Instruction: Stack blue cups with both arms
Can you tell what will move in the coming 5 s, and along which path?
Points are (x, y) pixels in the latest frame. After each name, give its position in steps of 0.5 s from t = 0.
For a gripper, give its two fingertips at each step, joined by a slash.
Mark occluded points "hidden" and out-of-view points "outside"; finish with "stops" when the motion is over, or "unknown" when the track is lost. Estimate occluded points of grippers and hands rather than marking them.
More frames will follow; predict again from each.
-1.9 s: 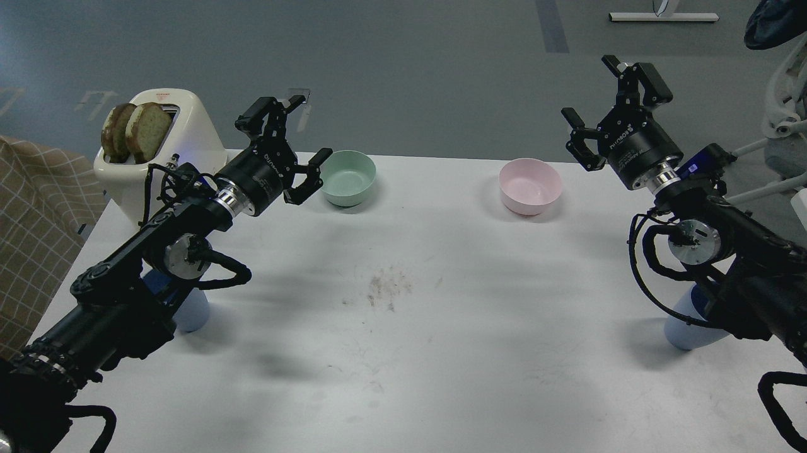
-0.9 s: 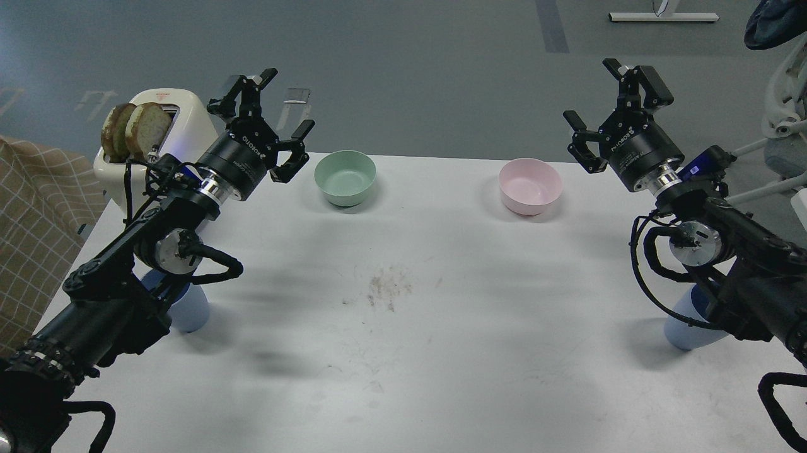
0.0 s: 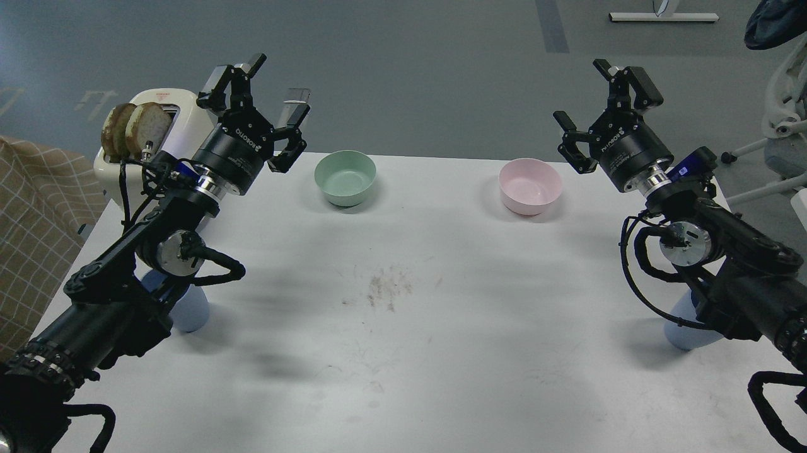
robot's left gripper: (265, 56)/(307, 102) (271, 60)/(312, 107) (272, 61)/(312, 108) (265, 48)/(303, 97) (237, 12)/(265, 67) (204, 39)/(198, 68) (158, 161)/(119, 153) (143, 233)/(101, 213) (164, 263)/(126, 249) (170, 274)/(137, 263) (163, 280)/(152, 276)
robot's right gripper: (601, 62)/(560, 109) (605, 60)/(564, 107) (607, 59)/(566, 106) (606, 60)/(566, 108) (609, 58)/(569, 106) (609, 58)/(570, 106) (621, 56)/(580, 104) (619, 61)/(579, 109) (618, 66)/(578, 114) (623, 72)/(584, 119) (623, 73)/(583, 120)

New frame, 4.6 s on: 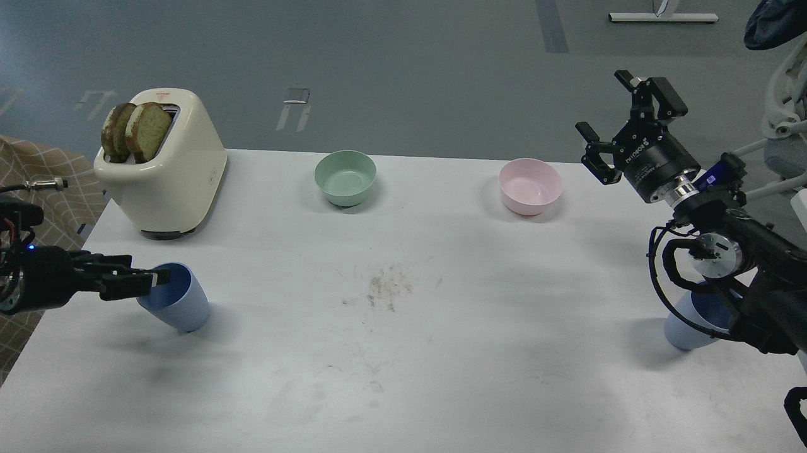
blue cup: (174, 297) (175, 297) (231, 272) (298, 239) (385, 226) (435, 283) (431, 283) (426, 296) stops
robot's left gripper: (169, 276)/(141, 266) (157, 278)/(157, 278) (156, 260)/(156, 260) (222, 167)/(222, 167) (370, 197)/(370, 197) (435, 257)/(435, 257) (432, 258)/(432, 258) (430, 280)/(424, 260) (428, 258)/(414, 214) (405, 125)/(375, 96) outside
robot's right gripper: (623, 73)/(583, 120) (622, 73)/(583, 120) (630, 65)/(589, 113) outside/(603, 25) outside outside outside outside outside outside outside/(690, 12)

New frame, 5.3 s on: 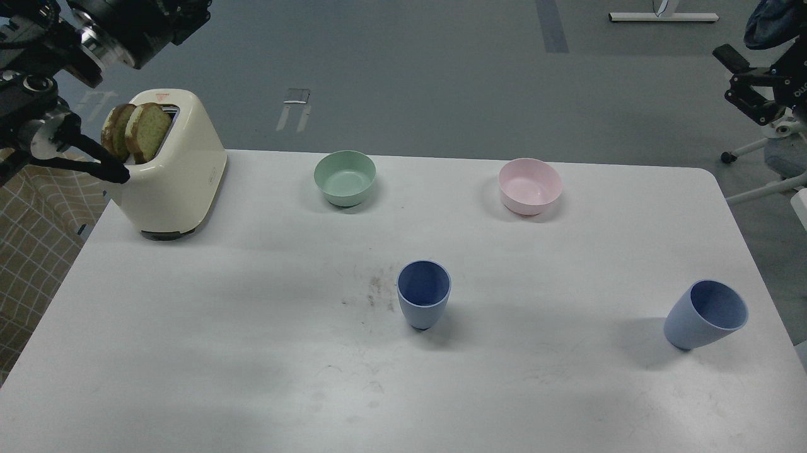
blue cup: (705, 315) (705, 315) (705, 315) (705, 315) (705, 315) (699, 314) (694, 313) (670, 224) (583, 163) (508, 201) (433, 240)
robot's left gripper: outside outside/(237, 33) outside/(269, 58) (245, 23)/(273, 80) (247, 37)/(276, 92) (245, 37)/(274, 92) (245, 37)/(275, 92) (248, 41)/(277, 96) (245, 43)/(274, 98) stops
robot's right gripper: outside/(725, 43) outside/(789, 95) outside (789, 232)/outside (721, 290)/(759, 294) (703, 311)/(721, 312) (715, 312)/(715, 312) (718, 218)/(718, 218) (565, 142)/(565, 142) (470, 191)/(470, 191) (438, 221)/(438, 221)

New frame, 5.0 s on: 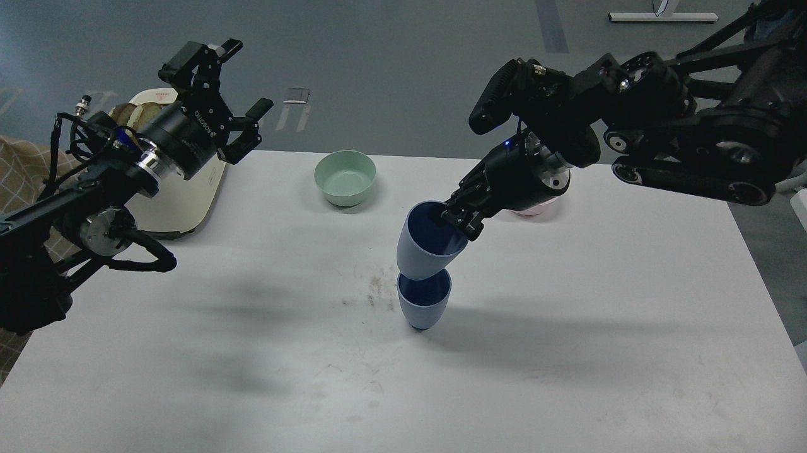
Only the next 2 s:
blue cup: (431, 240) (425, 260) (422, 270) stops
robot's right gripper: (438, 221)/(438, 221) (428, 238)/(438, 223) (413, 214)/(446, 177) (472, 38)/(511, 44) outside/(640, 24)

